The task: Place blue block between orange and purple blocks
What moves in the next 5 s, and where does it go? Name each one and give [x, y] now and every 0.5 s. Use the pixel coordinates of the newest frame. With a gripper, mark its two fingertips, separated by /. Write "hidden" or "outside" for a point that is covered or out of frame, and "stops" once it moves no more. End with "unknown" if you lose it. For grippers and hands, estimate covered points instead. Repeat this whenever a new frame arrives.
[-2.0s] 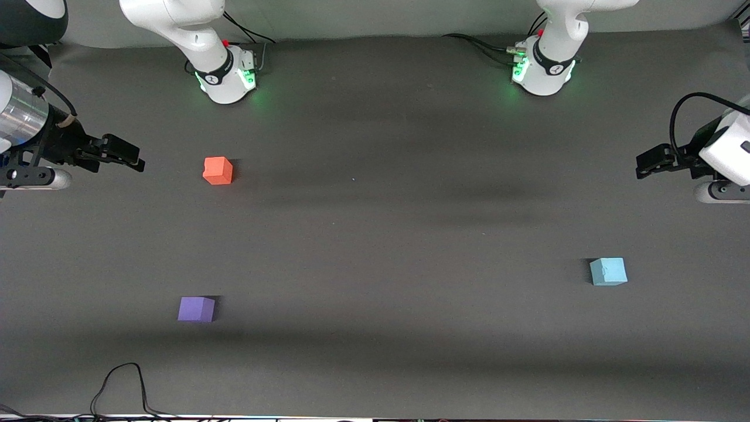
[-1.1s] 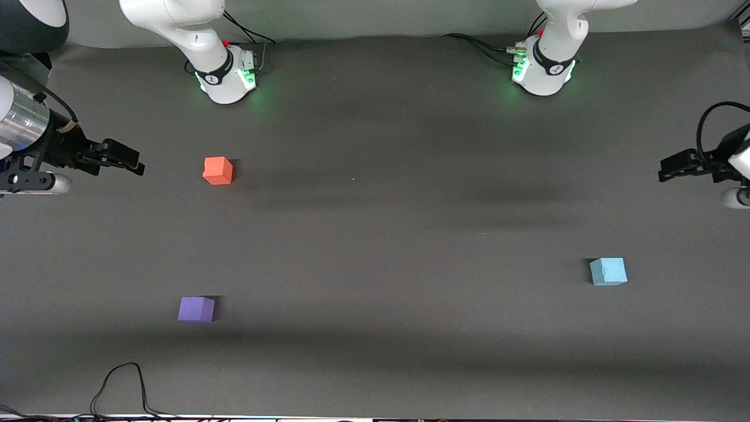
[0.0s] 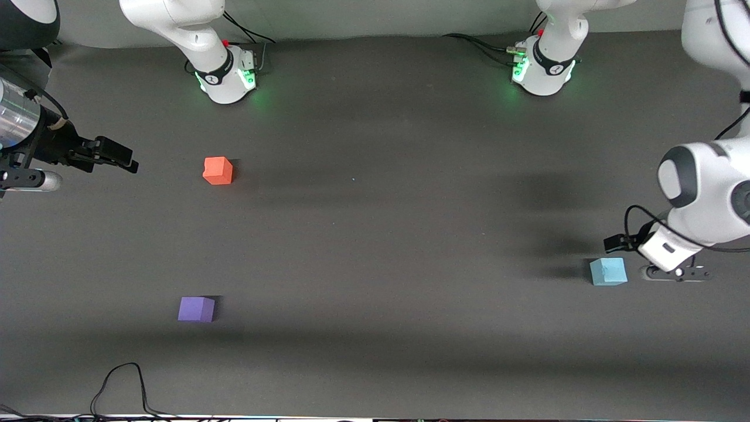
light blue block: [608, 271] [608, 271] [608, 271] [610, 272] [621, 271] [624, 253] [521, 232] [417, 212] [367, 204] [363, 208] [365, 215]
robot's left gripper: [610, 250]/[647, 250] [599, 263]/[633, 264] [600, 268]/[634, 267] [596, 269]/[622, 269] [605, 271]/[625, 271] [626, 248]/[650, 248] [510, 229]/[534, 226] [404, 209]/[425, 207] [349, 198]/[367, 197] [354, 210]/[371, 210] [353, 215]/[376, 214]
robot's right gripper: [94, 168]/[135, 169] [94, 168]/[134, 169] [92, 168]/[133, 169] [93, 169]/[133, 169] [94, 169]/[134, 168] [95, 168]/[136, 168] [100, 168]/[140, 167] [104, 168]/[144, 168] [107, 169]/[146, 168] stops

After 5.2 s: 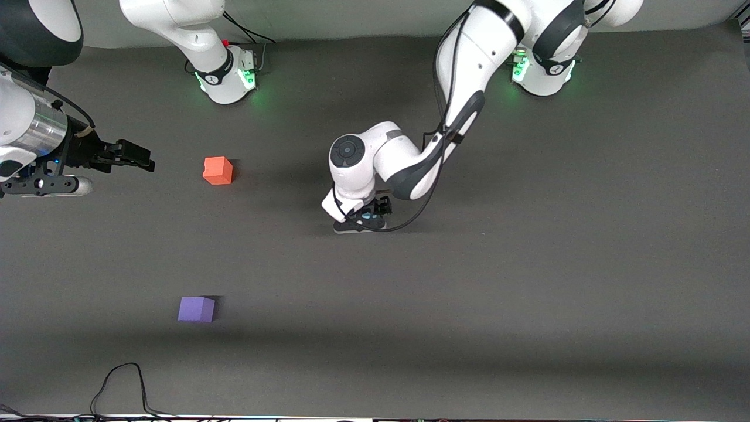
light blue block: [366, 217] [366, 217] [366, 217] [366, 217] [366, 217] [366, 217] [366, 217] [366, 217] [366, 217] [357, 211] [306, 183]
robot's left gripper: [348, 218]/[379, 216] [414, 250]/[451, 242] [545, 255]/[584, 247] [627, 208]/[673, 206] [641, 179]/[690, 179] [645, 174]/[695, 173] stops
robot's right gripper: [112, 168]/[151, 167] [115, 168]/[154, 167] [208, 155]/[250, 155] [316, 165]/[359, 167] [348, 188]/[385, 187] [339, 203]/[371, 201] [342, 211]/[372, 210] [348, 213]/[377, 212] [352, 217]/[374, 216] [352, 214]/[370, 214] [298, 173]/[321, 172]

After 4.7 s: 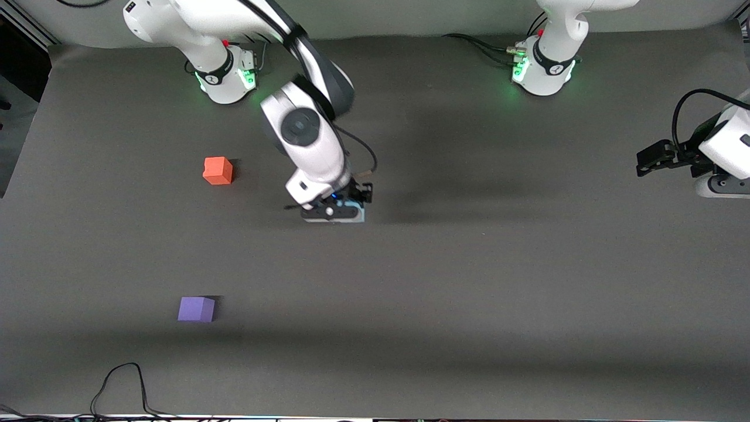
light blue block: [353, 209] [283, 175] [198, 180] [129, 188] [114, 187] [141, 201] [172, 220] [195, 232] [205, 236] stops
robot's right gripper: [341, 205]/[360, 205] [273, 169]/[296, 167] [200, 175]/[225, 173] [112, 185]/[136, 183] [110, 184]/[132, 182] [133, 190]/[155, 188] [167, 216]/[185, 216] [194, 230]/[210, 229] [201, 236]/[217, 235] [186, 234]/[214, 233] [145, 199]/[181, 194]

